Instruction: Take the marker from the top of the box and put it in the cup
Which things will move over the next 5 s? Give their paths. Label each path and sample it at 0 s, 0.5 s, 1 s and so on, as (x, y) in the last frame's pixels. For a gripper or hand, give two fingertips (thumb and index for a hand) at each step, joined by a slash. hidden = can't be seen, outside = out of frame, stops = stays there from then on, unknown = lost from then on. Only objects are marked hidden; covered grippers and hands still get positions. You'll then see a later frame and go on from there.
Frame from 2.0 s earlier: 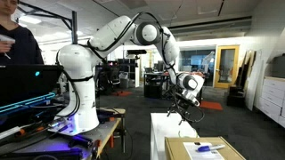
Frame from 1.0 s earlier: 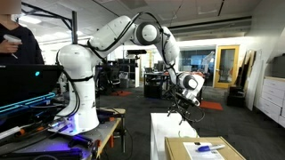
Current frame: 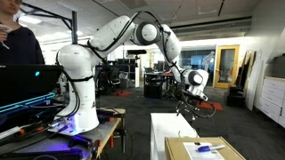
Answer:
gripper: (190, 123)/(178, 116) (204, 122)/(190, 117) (212, 120)/(198, 115) (212, 125)/(199, 119) (212, 133)/(199, 126) (212, 138)/(199, 130) (216, 140)/(202, 132) (216, 143)/(203, 134) (210, 146)/(198, 137) (204, 149)/(193, 139) (206, 153)/(195, 141)

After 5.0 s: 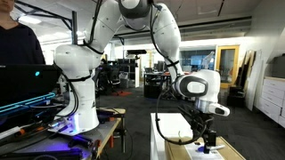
marker with blue cap: (211, 148) (211, 148) (211, 148) (211, 148) (211, 146) (211, 142) (211, 139) (200, 128) (190, 117) (185, 114) (182, 112)
gripper: (206, 153)/(195, 141) (206, 150)/(195, 139) (205, 150)/(194, 139) (205, 153)/(195, 142) (203, 151)/(197, 146) (202, 150)/(199, 147) (204, 143)/(201, 140) (199, 129)/(197, 127) (184, 119)/(182, 118) (180, 107)/(178, 105) (177, 109)/(175, 107)

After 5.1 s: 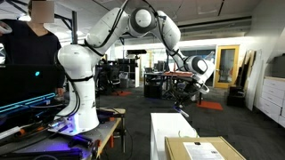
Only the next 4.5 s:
marker with blue cap: (181, 112) (180, 116) (181, 119) (183, 123) (183, 127) (184, 130) (186, 133) stops
human hand on the left: (1, 28)/(2, 34) (2, 31)/(3, 38) (4, 36)/(7, 41) (7, 39)/(11, 45) (9, 42)/(13, 47) (9, 42)/(13, 48) (5, 38)/(9, 43) outside outside outside
gripper: (177, 110)/(175, 109) (176, 114)/(174, 113) (178, 117)/(175, 116) (181, 122)/(178, 121) (181, 127)/(179, 125) (182, 129)/(179, 127) (187, 130)/(179, 124) (194, 127)/(183, 120) (204, 121)/(192, 115) (205, 120)/(194, 115)

